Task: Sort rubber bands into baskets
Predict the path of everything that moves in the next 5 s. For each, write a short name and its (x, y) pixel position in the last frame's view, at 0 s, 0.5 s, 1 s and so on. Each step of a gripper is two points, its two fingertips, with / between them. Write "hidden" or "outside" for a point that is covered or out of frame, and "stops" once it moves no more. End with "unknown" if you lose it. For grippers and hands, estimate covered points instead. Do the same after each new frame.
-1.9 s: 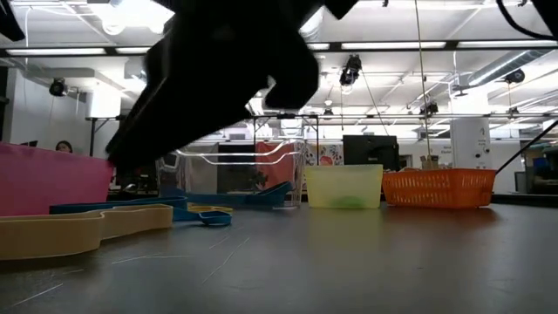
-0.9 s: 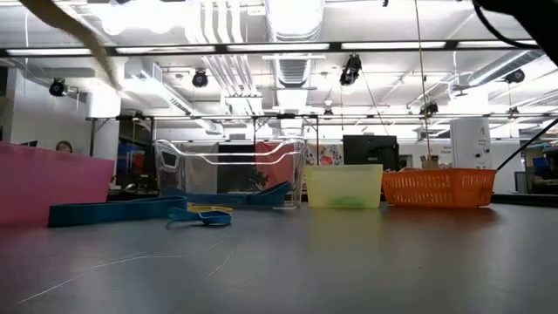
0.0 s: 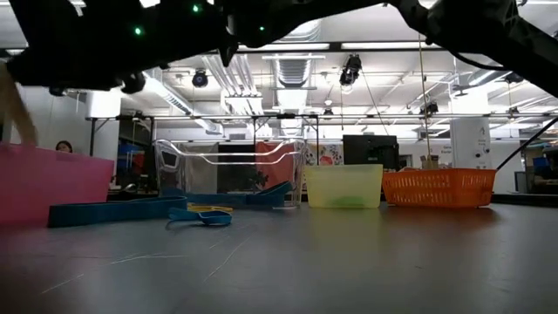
wide blue rubber band: (118, 211) (118, 211) (118, 211) (118, 211) (134, 193) (208, 103) (230, 123) (237, 170) (241, 189) stops
left gripper: outside outside outside outside outside outside outside (186, 76)/(189, 72) (188, 121)/(192, 118) (179, 161)/(186, 157) (171, 201)/(179, 197)
right gripper: (9, 72)/(6, 65) (45, 118)/(42, 111) (146, 207)/(139, 199) (142, 204)/(135, 197) (161, 197)/(156, 193) (219, 86)/(215, 82) (263, 71)/(259, 68) (304, 81)/(300, 77) (337, 67)/(333, 63) (352, 81)/(348, 77) (346, 86)/(342, 81)

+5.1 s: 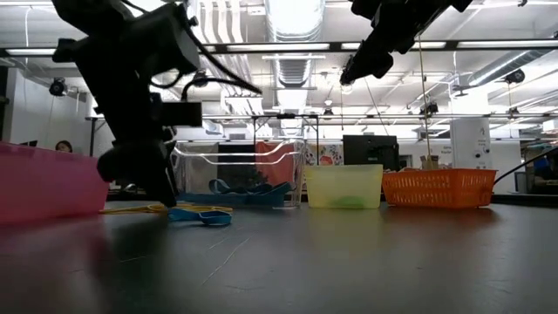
wide tan rubber band: (432, 188) (432, 188) (432, 188) (432, 188) (432, 188) (413, 166) (366, 111) (319, 55) (223, 27) (124, 34) (53, 120)
left gripper: (170, 209)/(178, 206) (170, 200)/(177, 196) (172, 182)/(178, 179) (180, 113)/(185, 109) (185, 47)/(189, 42) (183, 38)/(187, 33) outside outside outside outside outside
right gripper: (344, 85)/(340, 81) (344, 85)/(340, 81) (353, 92)/(349, 87) (398, 131)/(394, 127) (425, 172)/(419, 170) (408, 168)/(402, 166) (361, 103)/(355, 100) (313, 39)/(308, 35) outside (111, 26)/(107, 20) (54, 110)/(51, 104)

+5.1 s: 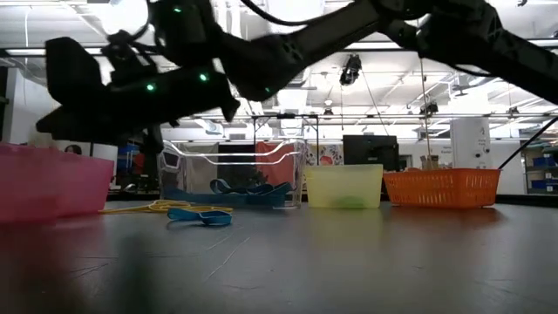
wide tan rubber band: (417, 183) (417, 183) (417, 183) (417, 183) (417, 182) (417, 181) (332, 52) (153, 66) (53, 103) hidden hidden
right gripper: (40, 131)/(37, 125) (225, 94)/(222, 91) (378, 110)/(366, 106) (419, 157)/(402, 158) (416, 172)/(404, 173) (408, 179)/(404, 177) (324, 24)/(320, 21) (153, 21)/(148, 16) (55, 62)/(40, 45) (194, 90)/(183, 78) (306, 88)/(302, 84)

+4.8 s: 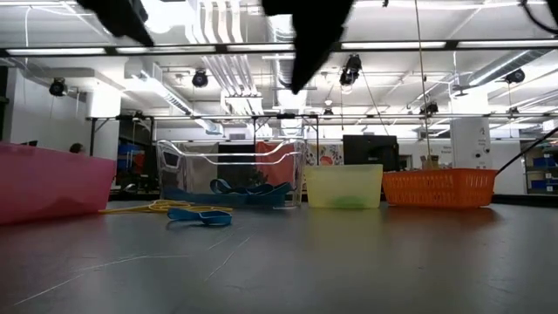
left gripper: (149, 47)/(153, 44) (164, 116)/(170, 113) (178, 184)/(186, 182) (186, 212)/(192, 210) (198, 157)/(202, 155) (178, 164)/(189, 159) (165, 189)/(177, 184) (173, 184)/(181, 180) (182, 150)/(187, 147) (147, 212)/(166, 204) (150, 213)/(154, 210)
right gripper: (296, 94)/(293, 91) (320, 78)/(317, 74) (344, 61)/(340, 57) (354, 55)/(350, 51) (347, 68)/(343, 63) (340, 87)/(336, 82) (338, 91)/(333, 86) (337, 85)/(332, 80) (331, 104)/(327, 99) stops

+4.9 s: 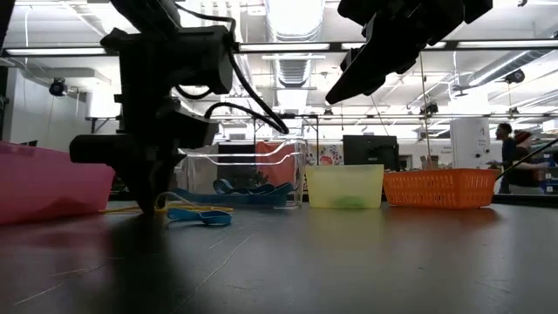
thin yellow rubber band: (178, 204) (174, 203) (242, 87) (254, 83) (299, 102) (380, 139) (423, 154) hidden hidden hidden hidden
thin yellow rubber band: (139, 210) (139, 210) (139, 210) (139, 210) (139, 210) (139, 210) (139, 210) (139, 210) (139, 210) (154, 186) (192, 124)
left gripper: (149, 215)/(153, 213) (153, 201)/(159, 199) (228, 69)/(233, 65) (251, 60)/(256, 56) (234, 77)/(240, 71) (182, 133)/(187, 130) (151, 182)/(160, 179) (149, 195)/(156, 192) (148, 207)/(153, 205) (163, 183)/(168, 181) (206, 106)/(210, 102)
right gripper: (330, 104)/(326, 99) (330, 104)/(326, 99) (284, 79)/(288, 64) (257, 84)/(255, 75) (292, 98)/(289, 92) (385, 122)/(381, 118) (423, 135)/(418, 132) (416, 134)/(410, 130) (409, 133)/(402, 128) (382, 118)/(378, 110) (322, 81)/(328, 65)

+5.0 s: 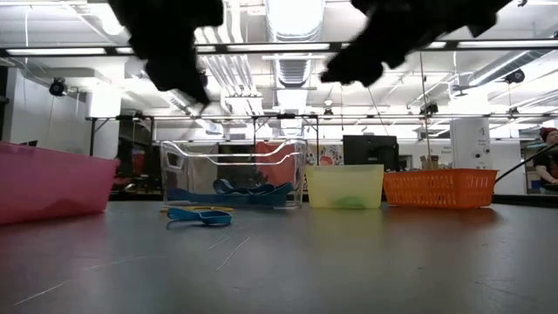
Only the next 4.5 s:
thin yellow rubber band: (192, 124) (228, 101) (230, 99) (382, 144) (431, 166) hidden hidden hidden hidden hidden
thin yellow rubber band: (199, 209) (199, 209) (199, 209) (199, 209) (199, 209) (199, 209) (199, 209) (203, 199) (214, 173) (239, 196)
left gripper: (206, 106)/(210, 102) (235, 82)/(240, 78) (235, 85)/(241, 79) (203, 132)/(208, 127) (195, 173)/(201, 169) (192, 181)/(199, 178) (179, 204)/(188, 201) (186, 188)/(192, 186) (206, 130)/(211, 127) (239, 77)/(243, 73)
right gripper: (322, 81)/(328, 65) (261, 103)/(260, 90) (248, 112)/(244, 106) (398, 126)/(394, 122) (433, 147)/(428, 145) (434, 152)/(427, 153) (434, 151)/(426, 152) (422, 145)/(413, 144) (393, 131)/(388, 128) (332, 98)/(332, 86)

